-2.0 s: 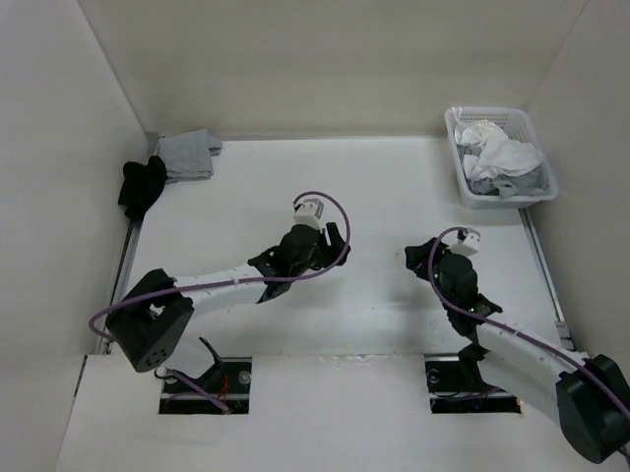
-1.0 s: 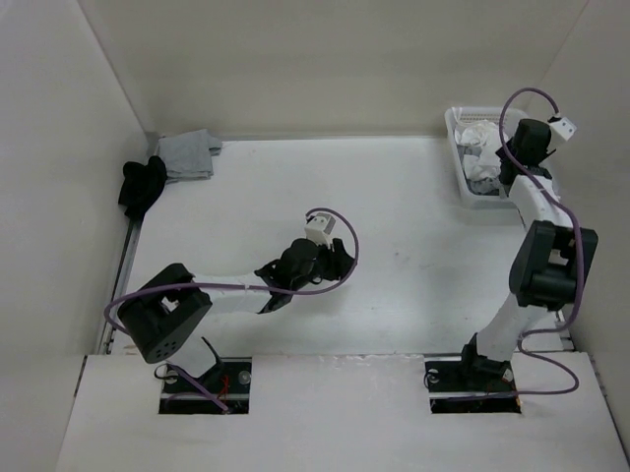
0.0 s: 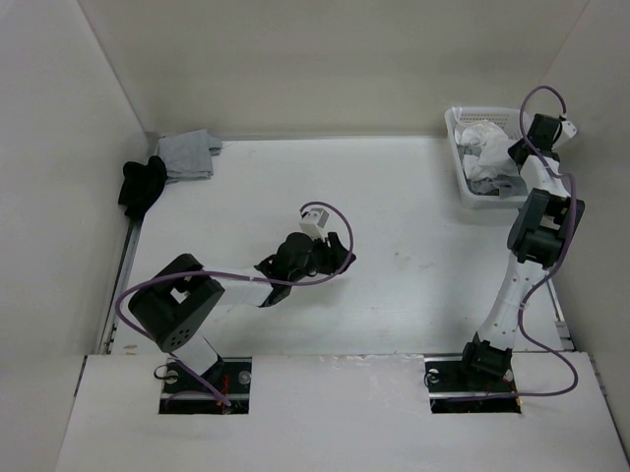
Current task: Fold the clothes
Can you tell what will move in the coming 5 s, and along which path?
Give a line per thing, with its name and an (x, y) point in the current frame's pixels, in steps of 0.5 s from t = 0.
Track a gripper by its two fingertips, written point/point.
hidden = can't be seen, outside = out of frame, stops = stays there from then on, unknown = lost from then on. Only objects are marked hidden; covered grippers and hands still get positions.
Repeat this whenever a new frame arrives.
white tank top: (498, 150) (496, 142) (465, 144) (369, 235) (365, 260) (367, 266) (364, 258) (345, 249) (328, 240) (319, 225) (317, 221)
robot's left gripper: (342, 253)/(355, 256) (342, 253)/(354, 255) (330, 244)/(342, 244) (297, 221)/(307, 217) (306, 265)/(319, 263) (329, 251)/(335, 250) (329, 229)/(331, 229) (321, 218)/(324, 218) (309, 203)/(312, 204) (311, 172)/(316, 171) (285, 213)/(295, 210)
robot's right gripper: (520, 155)/(520, 155) (524, 149)/(524, 149) (506, 57)/(506, 57) (432, 123)/(432, 123) (427, 239)/(430, 242) (408, 254)/(418, 260) (369, 231)/(383, 236) (370, 225)/(370, 225) (375, 238)/(375, 238) (349, 273)/(358, 274) (350, 273)/(353, 273)

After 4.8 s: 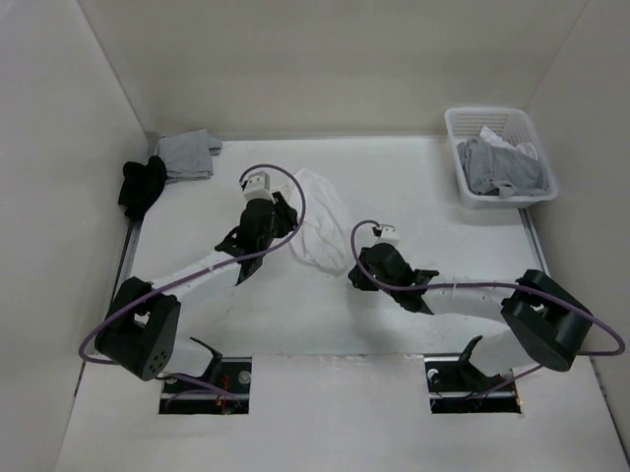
white tank top: (317, 221) (317, 221) (313, 235) (310, 234) (321, 205) (338, 223) (346, 225) (346, 225) (341, 228) (332, 232) (330, 233)
robot's left gripper: (285, 213)/(295, 210) (286, 238)/(296, 235) (279, 195)/(281, 194) (256, 151)/(259, 150) (246, 116)/(249, 115) (292, 259)/(302, 259) (277, 242)/(286, 240) (281, 248)/(288, 246) (284, 251)/(286, 251) (258, 259)/(261, 256) (268, 271)/(275, 267)
robot's right gripper: (350, 273)/(353, 273) (341, 260)/(341, 260) (351, 227)/(351, 227) (355, 197)/(355, 197) (356, 160)/(356, 160) (384, 252)/(389, 255) (394, 248)/(394, 248) (390, 273)/(395, 275) (387, 280)/(392, 283) (385, 279)/(385, 279) (373, 294)/(377, 295)

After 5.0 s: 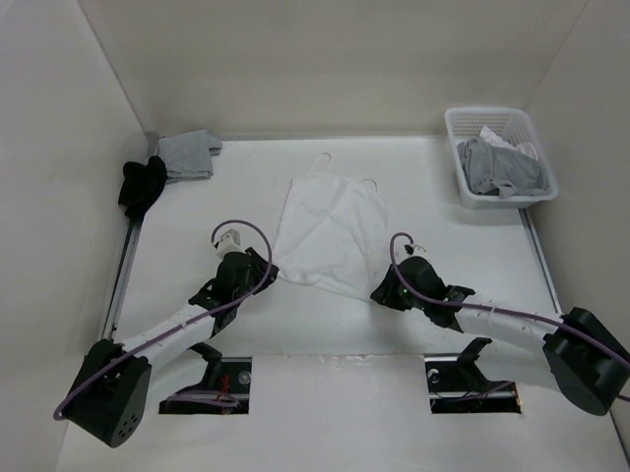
white tank top: (330, 233) (330, 233) (353, 252) (325, 212) (300, 184) (323, 253) (323, 253) (323, 253) (323, 253) (328, 251) (328, 245)
robot's left gripper: (268, 271)/(275, 267) (269, 267)/(274, 265) (264, 239)/(269, 236) (270, 239)/(276, 237) (246, 216)/(251, 212) (272, 258)/(277, 256) (290, 303)/(300, 302) (289, 311)/(299, 308) (301, 309)/(304, 307) (278, 231)/(280, 230) (251, 174)/(253, 173)
robot's right gripper: (372, 295)/(377, 296) (368, 293)/(368, 293) (395, 229)/(395, 229) (336, 167)/(336, 167) (376, 158)/(376, 158) (399, 263)/(399, 263) (398, 258)/(398, 258) (398, 261)/(398, 261) (397, 261)/(397, 261) (410, 239)/(410, 239) (437, 190)/(437, 190)

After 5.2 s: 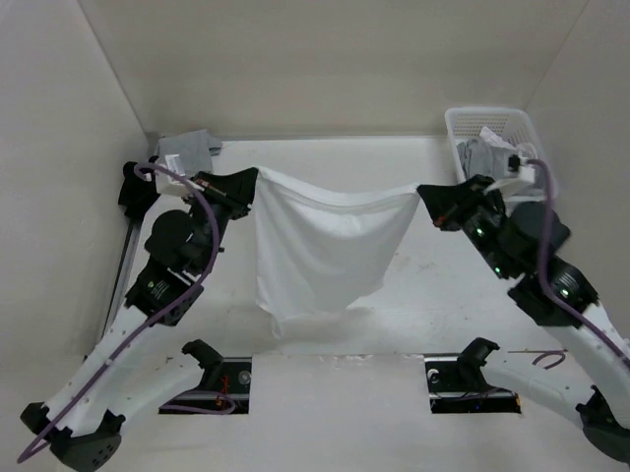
white tank top: (324, 242) (319, 178) (326, 181) (323, 228) (321, 257) (320, 245) (320, 234) (320, 225) (320, 225) (320, 235) (322, 277)
robot's left gripper: (253, 168)/(255, 167) (244, 126)/(246, 124) (257, 232)/(259, 231) (261, 280)/(263, 279) (256, 229)/(257, 227) (261, 187)/(268, 178) (247, 234)/(253, 228) (253, 250)/(260, 244) (258, 246)/(260, 243) (257, 235)/(259, 234) (245, 232)/(247, 231)
robot's right gripper: (421, 183)/(421, 183) (394, 131)/(394, 131) (392, 246)/(392, 246) (377, 307)/(377, 307) (391, 233)/(391, 233) (375, 193)/(380, 197) (377, 235)/(377, 235) (377, 260)/(382, 262) (374, 256)/(376, 258) (382, 249)/(382, 249) (398, 263)/(398, 263)

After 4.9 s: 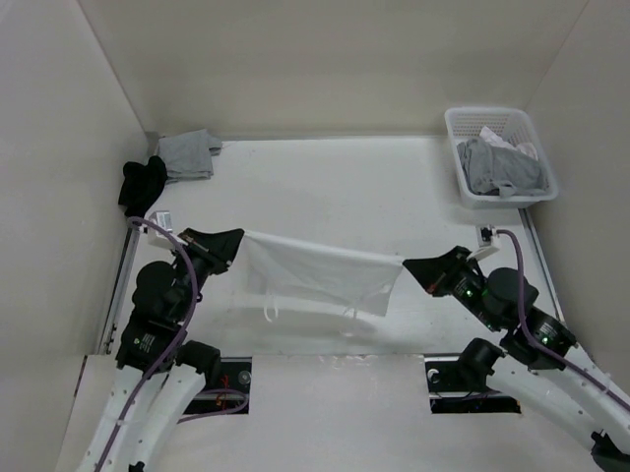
white tank top: (322, 274) (325, 286) (328, 270) (328, 278) (328, 285) (326, 287) (326, 287) (326, 277) (326, 265) (326, 265) (332, 266)
robot's left gripper: (241, 230)/(242, 229) (259, 239)/(261, 238) (260, 238)/(261, 236) (259, 270)/(260, 269) (256, 290)/(258, 289) (252, 290)/(258, 285) (283, 275)/(289, 271) (276, 261)/(281, 257) (280, 215)/(285, 210) (271, 240)/(276, 235) (273, 239)/(278, 234)
robot's right gripper: (404, 259)/(404, 259) (392, 248)/(392, 248) (391, 245)/(391, 245) (386, 280)/(386, 280) (392, 293)/(392, 293) (390, 301)/(395, 304) (380, 272)/(380, 272) (381, 259)/(381, 259) (386, 232)/(392, 237) (384, 268)/(391, 273) (381, 270)/(381, 270)

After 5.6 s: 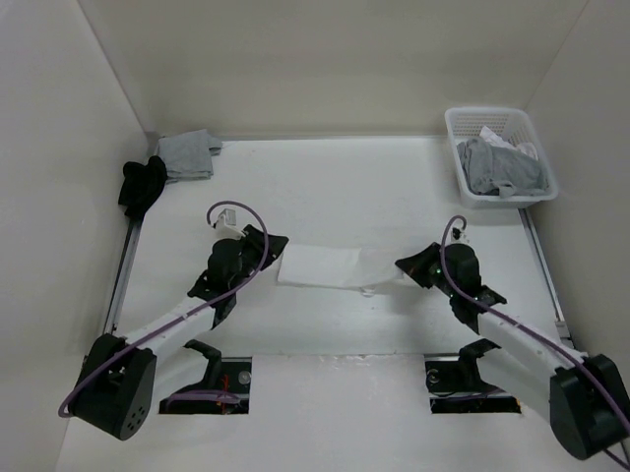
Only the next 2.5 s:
white tank top: (339, 267) (339, 266) (328, 265) stops
robot's left gripper: (280, 242)/(286, 238) (279, 240)/(285, 236) (261, 242)/(268, 237) (273, 252)/(280, 248) (257, 265)/(271, 258) (259, 264)/(272, 258)
robot's right gripper: (397, 261)/(397, 261) (361, 241)/(361, 241) (295, 258)/(304, 257) (349, 255)/(349, 255) (403, 255)/(417, 261) (403, 253)/(418, 260)

